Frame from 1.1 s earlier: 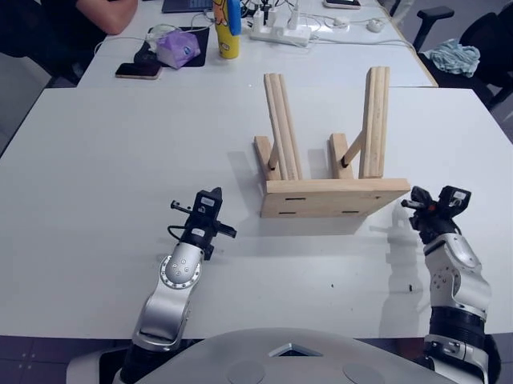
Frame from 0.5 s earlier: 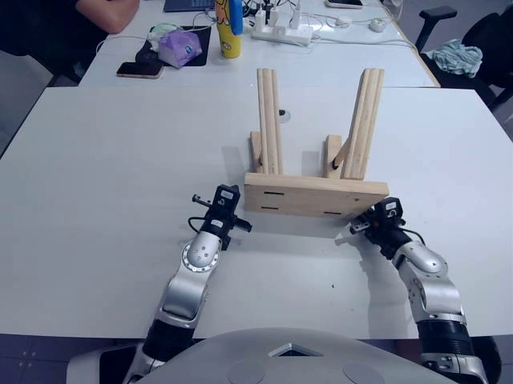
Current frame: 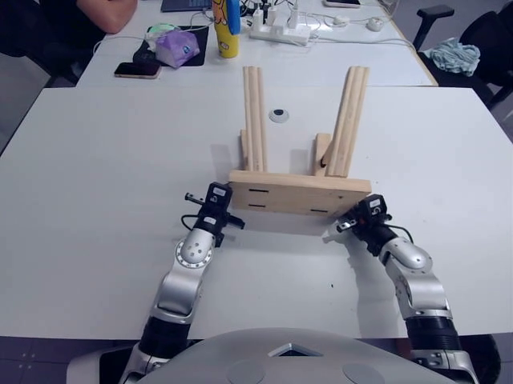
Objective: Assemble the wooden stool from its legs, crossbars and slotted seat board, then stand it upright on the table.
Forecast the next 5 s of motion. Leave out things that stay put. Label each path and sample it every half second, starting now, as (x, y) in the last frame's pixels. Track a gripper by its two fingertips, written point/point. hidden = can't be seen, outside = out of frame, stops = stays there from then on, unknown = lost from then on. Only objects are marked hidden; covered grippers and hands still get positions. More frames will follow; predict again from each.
wooden stool: (297, 161) (281, 161) (281, 161) (281, 161) (277, 147) (269, 125) (265, 108) (264, 97) (264, 91) (265, 97) (265, 103)
left gripper: (227, 183)/(231, 185) (211, 190)/(215, 191) (202, 196)/(206, 197) (209, 197)/(213, 198) (205, 179)/(209, 181) (194, 152)/(198, 154) (183, 124)/(187, 125) (180, 104)/(185, 105) (180, 87)/(185, 87) (138, 75)/(143, 76) (116, 90)/(121, 90)
right gripper: (344, 206)/(347, 203) (333, 202)/(337, 200) (338, 201)/(341, 199) (330, 208)/(333, 206) (331, 190)/(334, 187) (336, 158)/(339, 154) (338, 127)/(341, 124) (344, 105)/(347, 102) (347, 87)/(350, 84) (388, 59)/(392, 57) (391, 78)/(395, 77)

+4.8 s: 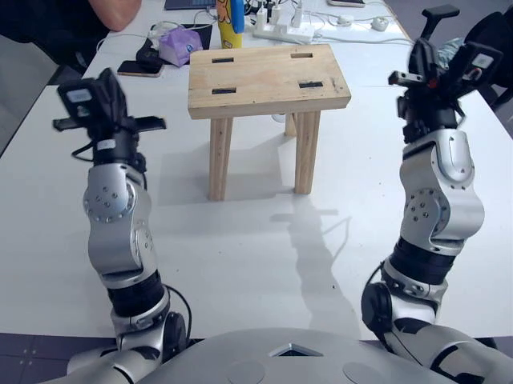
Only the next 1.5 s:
left gripper: (106, 70)/(111, 70) (146, 110)/(150, 110) (186, 125)/(190, 126) (193, 125)/(197, 126)
right gripper: (419, 40)/(423, 38) (355, 117)/(359, 116) (322, 142)/(326, 141) (324, 136)/(328, 135)

